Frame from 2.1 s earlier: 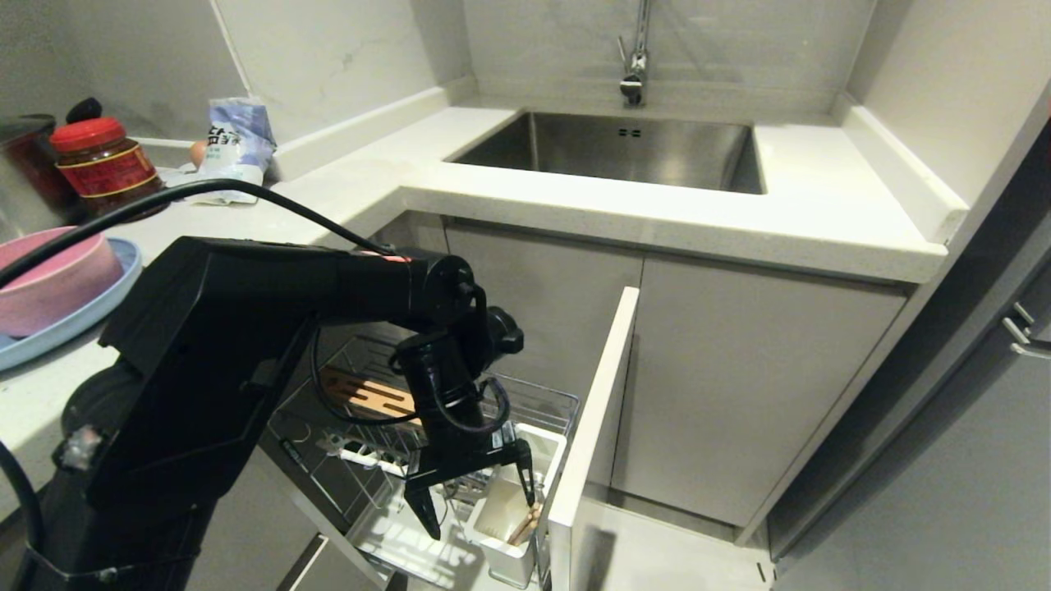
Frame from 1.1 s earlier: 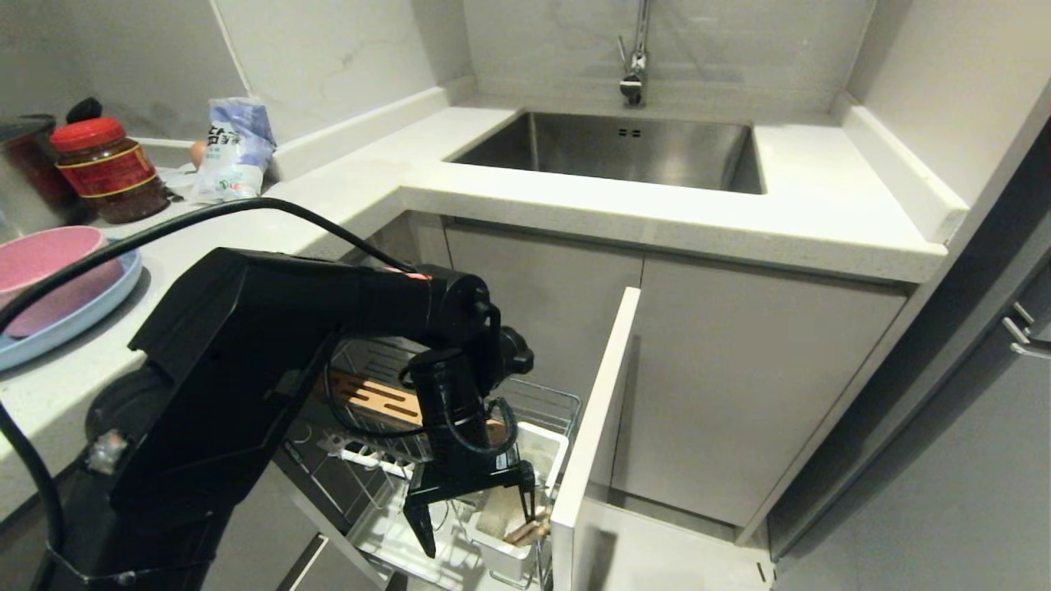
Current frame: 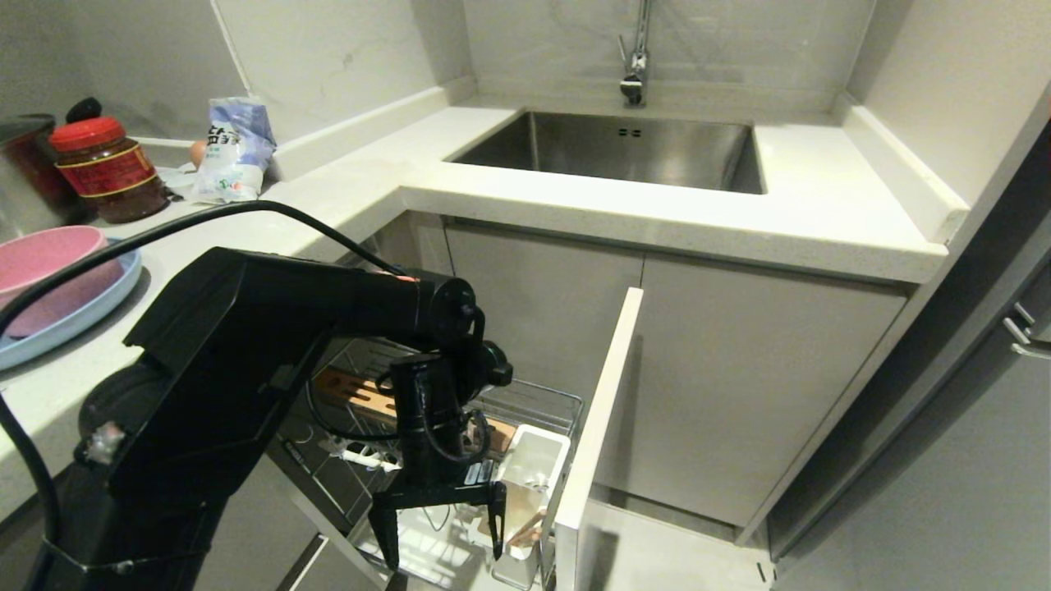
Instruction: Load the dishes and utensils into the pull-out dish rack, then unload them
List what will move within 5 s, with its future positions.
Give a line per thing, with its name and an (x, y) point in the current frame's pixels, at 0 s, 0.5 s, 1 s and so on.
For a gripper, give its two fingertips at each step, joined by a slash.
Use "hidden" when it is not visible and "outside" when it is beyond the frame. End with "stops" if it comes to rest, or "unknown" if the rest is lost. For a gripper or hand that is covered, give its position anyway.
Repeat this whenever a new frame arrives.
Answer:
wooden chopstick: (522, 529) (522, 529) (522, 529) (510, 533) (478, 506) (443, 475) (330, 407) (148, 246) hidden hidden hidden
robot's left gripper: (396, 566)/(496, 558) (404, 567)/(502, 561) (442, 558)/(496, 550) (470, 557)/(476, 556) (455, 550)/(462, 549) (414, 518)/(422, 517) (325, 472)/(332, 472) (121, 319)/(130, 317) outside outside outside

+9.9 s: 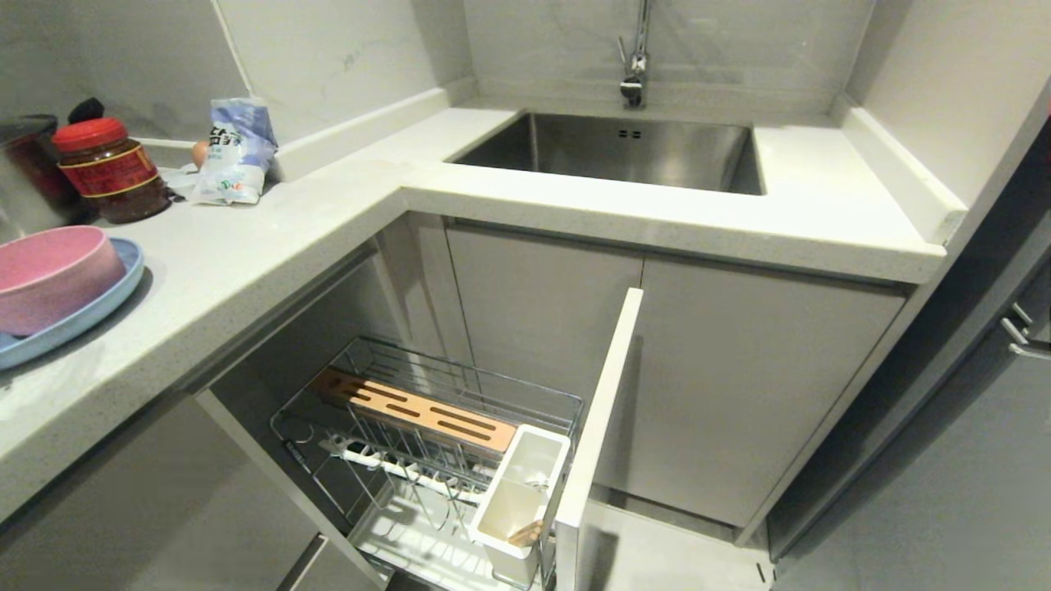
pull-out dish rack drawer: (468, 461) (468, 461) (468, 461) (468, 461) (468, 461) (472, 471) (477, 482) (480, 489) stops

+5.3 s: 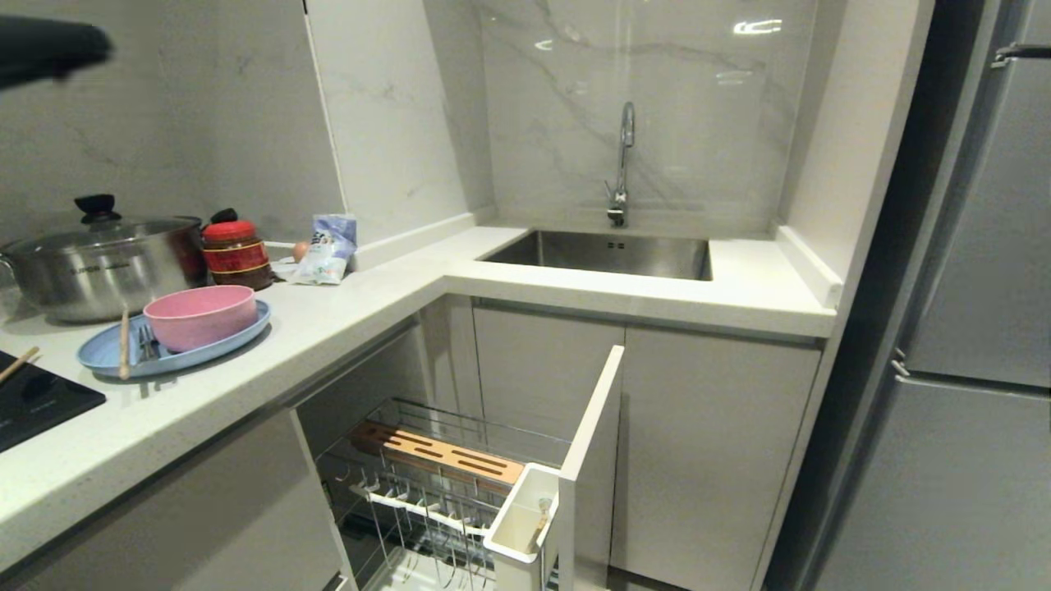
pull-out dish rack drawer: (483, 494) (483, 494) (483, 494) (480, 493) (465, 490) (458, 488) (453, 487) (448, 486) (448, 486) (447, 486) (432, 480)
robot's left gripper: (143, 70)/(144, 69) (537, 297)/(538, 296) (614, 420)/(616, 420) (603, 437)/(604, 437) (573, 433)/(574, 434) (556, 421)/(557, 422) (508, 395)/(510, 395) (526, 370)/(528, 371) (560, 418)/(561, 419) (543, 429)/(545, 430) (502, 418)/(503, 418)

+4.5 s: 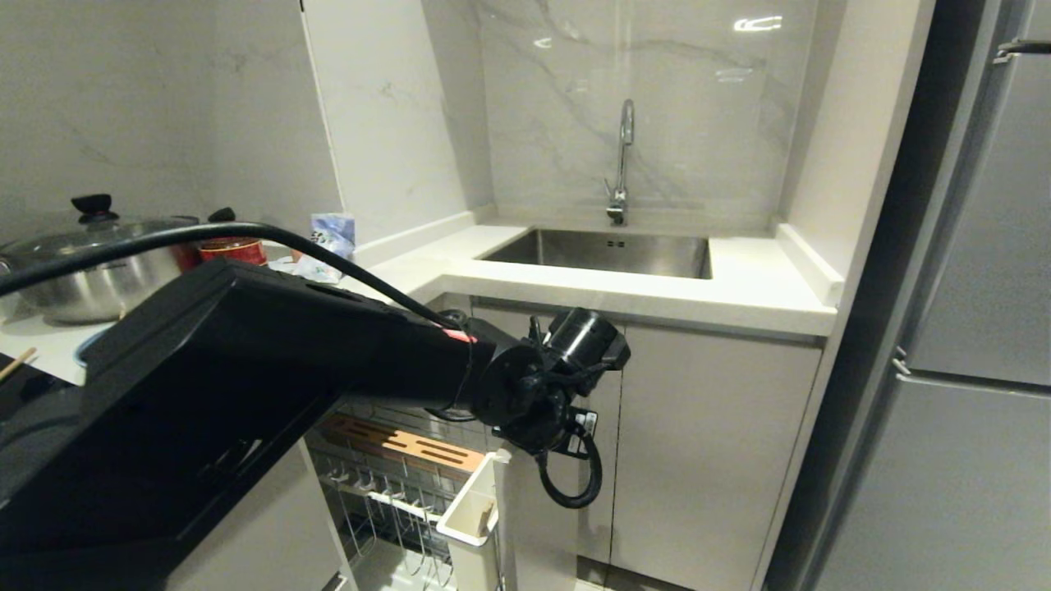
pull-out dish rack drawer: (448, 486) (433, 480) (416, 473) (395, 467) (379, 456) stops
robot's left gripper: (545, 429)/(546, 429) (505, 419)/(506, 419) (446, 397)/(447, 397) (392, 382)/(393, 383) (376, 379)/(377, 380) (384, 380)/(385, 381) (384, 328)/(385, 328) (243, 222)/(245, 222) outside outside outside

